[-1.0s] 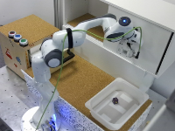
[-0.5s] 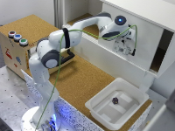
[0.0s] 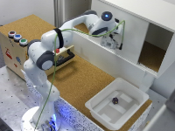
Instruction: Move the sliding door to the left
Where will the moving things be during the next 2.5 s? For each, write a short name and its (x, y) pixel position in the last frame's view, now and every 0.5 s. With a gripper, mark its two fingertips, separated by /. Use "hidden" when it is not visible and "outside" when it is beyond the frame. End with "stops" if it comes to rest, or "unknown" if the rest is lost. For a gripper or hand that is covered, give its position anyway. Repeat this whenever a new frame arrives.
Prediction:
white sliding door: (117, 30) (105, 24) (95, 20) (89, 17) stops
gripper: (113, 35)/(110, 34) (100, 28)/(98, 28) (91, 23)/(88, 23) (86, 21)/(83, 21) (90, 21)/(82, 20) (90, 23)/(81, 22)

